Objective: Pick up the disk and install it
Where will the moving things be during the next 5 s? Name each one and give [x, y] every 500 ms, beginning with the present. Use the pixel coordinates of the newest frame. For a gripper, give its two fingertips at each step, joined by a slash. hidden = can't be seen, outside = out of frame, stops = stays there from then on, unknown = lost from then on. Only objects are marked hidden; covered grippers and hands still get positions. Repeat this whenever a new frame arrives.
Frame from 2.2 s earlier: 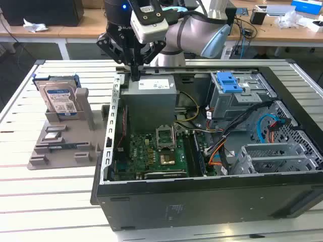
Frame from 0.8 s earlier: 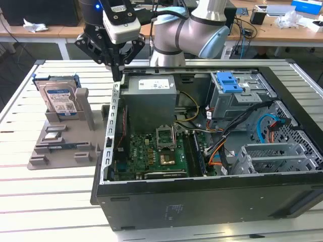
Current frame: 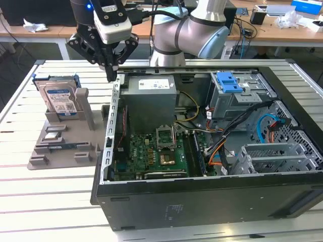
gripper: [115, 80]/[114, 80] [111, 80]/[111, 80] [107, 80]/[107, 80] [101, 80]/[101, 80] [96, 80]/[96, 80] [92, 80]/[91, 80] [84, 81]/[84, 81] [79, 81]/[79, 81] [73, 81]/[72, 81] [68, 81]/[68, 81] [63, 81]/[63, 81]

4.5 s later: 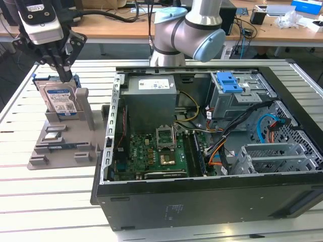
gripper: [68, 81]/[68, 81] [63, 81]/[63, 81] [59, 81]/[58, 81] [55, 81]/[54, 81] [49, 81]/[49, 81] [45, 81]/[44, 81] [39, 81]/[38, 81] [33, 81]/[32, 81] [26, 81]/[25, 81] [19, 80]/[19, 80] [21, 74]/[21, 74]

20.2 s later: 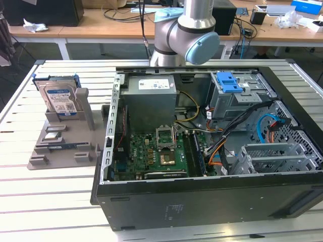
gripper: [14, 74]/[14, 74] [14, 74]/[14, 74] [15, 74]/[15, 74] [15, 74]/[15, 74] [15, 74]/[15, 74] [16, 73]/[15, 74] [16, 73]/[15, 75] [19, 69]/[12, 78] [19, 68]/[11, 78] [22, 64]/[14, 75] [24, 61]/[17, 70]

